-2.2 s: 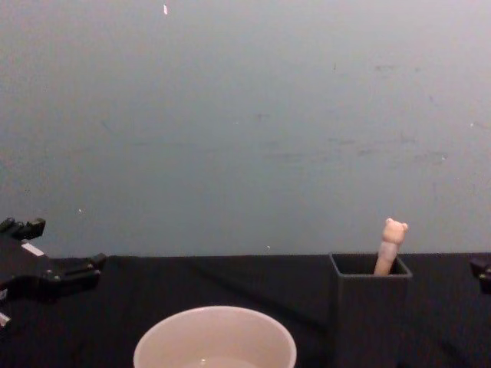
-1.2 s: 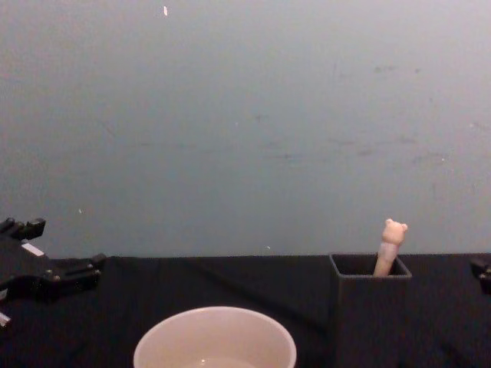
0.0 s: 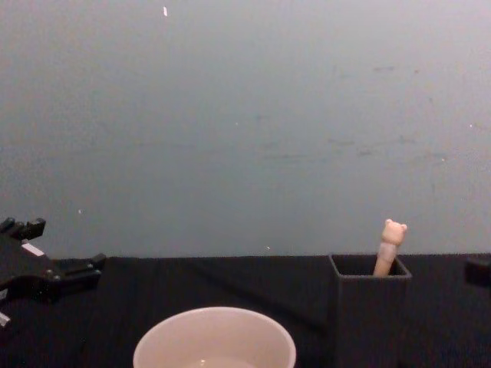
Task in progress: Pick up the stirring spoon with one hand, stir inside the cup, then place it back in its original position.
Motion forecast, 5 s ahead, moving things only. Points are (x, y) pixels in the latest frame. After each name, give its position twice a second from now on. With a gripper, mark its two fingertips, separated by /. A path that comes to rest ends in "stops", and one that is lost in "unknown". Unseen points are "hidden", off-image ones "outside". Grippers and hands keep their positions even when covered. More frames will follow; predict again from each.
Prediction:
metal spoon with bear-shaped handle: (377, 288) (377, 288) (377, 288) (377, 288) (377, 288) (377, 288) (378, 288) (379, 288) (380, 288) (383, 270) (390, 210)
robot's right gripper: (468, 269)/outside (413, 258)/(455, 230) (373, 242)/(416, 222) (363, 244)/(406, 230) (362, 243)/(405, 229) (363, 242)/(405, 229) (372, 239)/(395, 231) (381, 237)/(391, 234) (381, 237)/(391, 234) (386, 216)/(396, 214) (411, 141)/(421, 142)

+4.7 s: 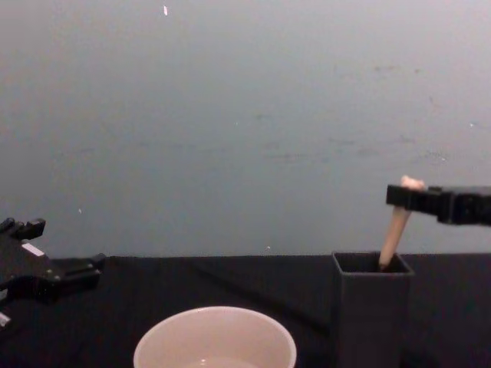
metal spoon with bear-shaped handle: (385, 258) (394, 178) (340, 156) (283, 214) (262, 284) (239, 318) (201, 328) (211, 301) (250, 297) (241, 315) (232, 334)
robot's right gripper: (395, 192)/(405, 191) (416, 108)/(426, 110) (363, 88)/(373, 92) (298, 140)/(309, 141) (263, 213)/(274, 208) (236, 247)/(248, 240) (195, 258)/(208, 252) (200, 232)/(213, 228) (251, 230)/(263, 226) (252, 258)/(264, 253) (211, 272)/(223, 266)

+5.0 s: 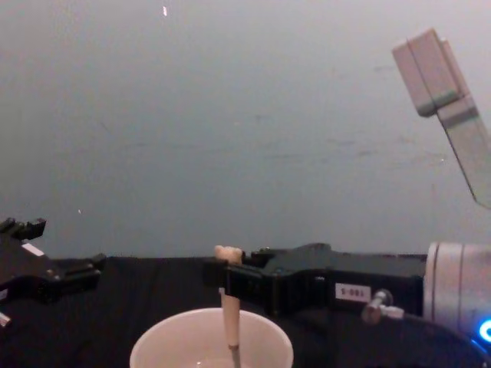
metal spoon with bear-shaped handle: (232, 334) (239, 313) (245, 293) (246, 279) (223, 296) (200, 313) (223, 294) (242, 285) (229, 300) (221, 303) (235, 274)
robot's right gripper: (211, 272)/(223, 266) (191, 252)/(204, 247) (207, 217)/(219, 214) (249, 208)/(260, 206) (236, 237)/(248, 234) (187, 240)/(200, 236) (197, 224)/(210, 222) (241, 214)/(253, 211) (234, 235)/(246, 232) (204, 227)/(216, 226) (227, 202)/(239, 202)

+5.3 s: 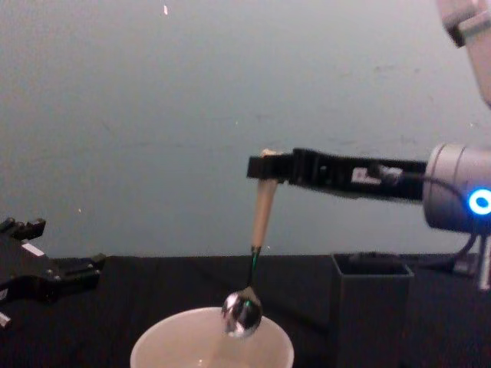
metal spoon with bear-shaped handle: (257, 245) (309, 204) (358, 189) (396, 185) (391, 209) (384, 240) (381, 255) (378, 269) (377, 280) (379, 284) (377, 289)
robot's right gripper: (259, 167)/(270, 170) (323, 123)/(333, 130) (388, 101)/(397, 110) (420, 113)/(428, 122) (410, 141)/(419, 149) (396, 175)/(406, 182) (387, 206)/(397, 211) (381, 225)/(392, 229) (381, 224)/(392, 228) (377, 221)/(393, 229) (365, 216)/(403, 233)

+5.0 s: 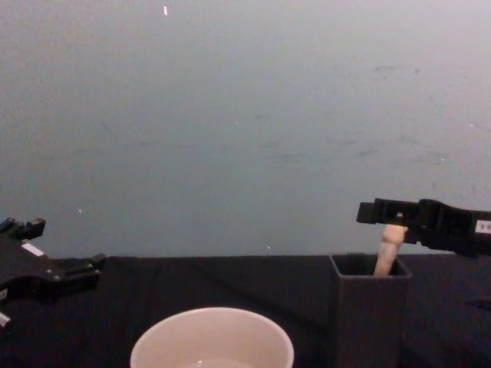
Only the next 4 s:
robot's right gripper: (365, 216)/(403, 233) (367, 181)/(415, 199) (436, 157)/outside (455, 272)/outside (454, 268)/outside stops

